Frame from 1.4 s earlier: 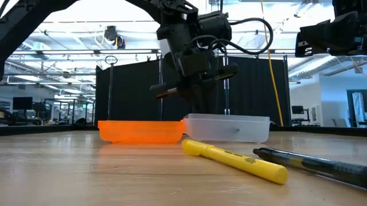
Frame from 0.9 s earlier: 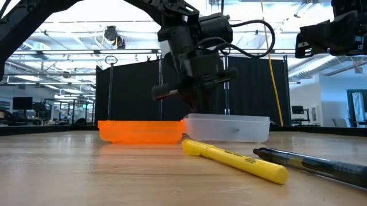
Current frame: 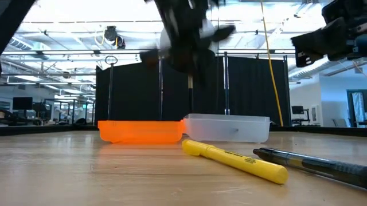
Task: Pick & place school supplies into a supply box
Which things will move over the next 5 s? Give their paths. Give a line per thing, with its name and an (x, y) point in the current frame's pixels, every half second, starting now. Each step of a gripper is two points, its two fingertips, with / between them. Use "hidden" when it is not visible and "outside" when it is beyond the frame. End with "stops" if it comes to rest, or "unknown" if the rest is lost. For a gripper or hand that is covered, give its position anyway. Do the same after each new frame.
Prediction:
black pen: (315, 165) (315, 165) (315, 165) (315, 165) (315, 165) (315, 165) (315, 165) (315, 165) (315, 165) (315, 165) (339, 163)
robot's left gripper: (207, 87)/(205, 88) outside (88, 12)/(87, 11) (85, 48)/(84, 48) (90, 53)/(89, 53) (90, 52)/(89, 52) stops
robot's right gripper: (292, 46)/(292, 46) (284, 57)/(284, 57) (280, 71)/(280, 71) (275, 60)/(275, 60) (262, 12)/(262, 12) outside outside (323, 88)/(342, 103) (293, 116)/(323, 129) (325, 192)/(351, 196) outside

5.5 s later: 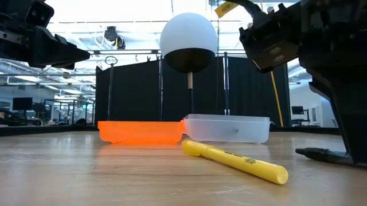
black pen: (346, 158) (351, 154) (330, 151) (329, 152) (329, 153) (327, 106) (276, 43) (230, 55) (212, 87) (218, 111) hidden
robot's right gripper: outside (361, 170)/(359, 165) (319, 93)/(324, 102) outside outside (359, 123)/(359, 124) (275, 48)/(277, 51) (231, 57)/(234, 59) (204, 87)/(206, 88) (209, 115)/(211, 116) (214, 135)/(216, 136)

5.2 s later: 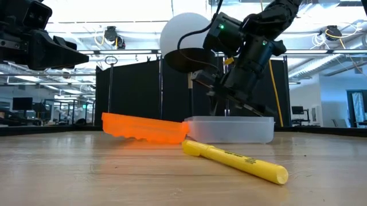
robot's left gripper: (89, 56)/(88, 55) (84, 55)/(83, 55) (86, 56)/(85, 56) (86, 35)/(85, 34) (94, 36)/(93, 35) (93, 50)/(92, 49) (90, 67)/(89, 67) (129, 45)/(128, 44) (206, 54)/(206, 54) (281, 57)/(254, 65) (258, 131)/(223, 144)
robot's right gripper: (210, 133)/(218, 138) (202, 107)/(213, 115) (232, 37)/(234, 41) (233, 2)/(233, 2) (260, 13)/(260, 13) (274, 23)/(274, 23) (285, 27)/(285, 27) (283, 34)/(283, 34) (283, 41)/(283, 41) (284, 52)/(284, 52) (284, 58)/(284, 58)

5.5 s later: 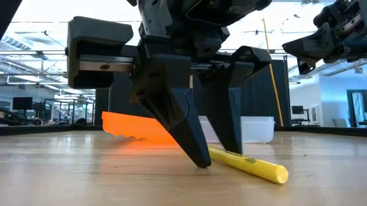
yellow highlighter: (235, 161) (223, 132) (211, 103) (199, 74) (203, 90) (206, 111) hidden hidden hidden hidden hidden
robot's left gripper: (236, 158)/(204, 169) (206, 169)/(200, 171) (183, 76)/(179, 77) (205, 72)/(203, 73) (212, 82)/(211, 83) (209, 112)/(208, 113) (208, 120)/(206, 121) (214, 119)/(207, 123) (207, 64)/(202, 68) outside outside
robot's right gripper: (284, 61)/(284, 61) (285, 61)/(285, 61) (285, 61)/(285, 61) (285, 63)/(285, 63) (284, 60)/(284, 60) (283, 48)/(283, 48) (283, 45)/(283, 45) (283, 45)/(283, 45) (283, 47)/(283, 47) (282, 43)/(282, 43) (281, 44)/(281, 44)

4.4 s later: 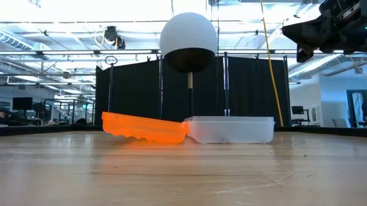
robot's left gripper: outside outside outside outside (63, 16)/(63, 16) (57, 35)/(57, 35) (78, 60)/(78, 60) (83, 68)/(83, 68) (82, 52)/(81, 51) (81, 42)/(81, 42) (83, 43)/(83, 43)
robot's right gripper: (282, 43)/(282, 43) (281, 45)/(281, 45) (281, 42)/(281, 42) (286, 37)/(286, 37) (286, 43)/(286, 43) (281, 57)/(281, 57) (276, 63)/(276, 63) (271, 72)/(271, 72) (277, 45)/(277, 45) (286, 56)/(286, 56) (298, 47)/(298, 47)

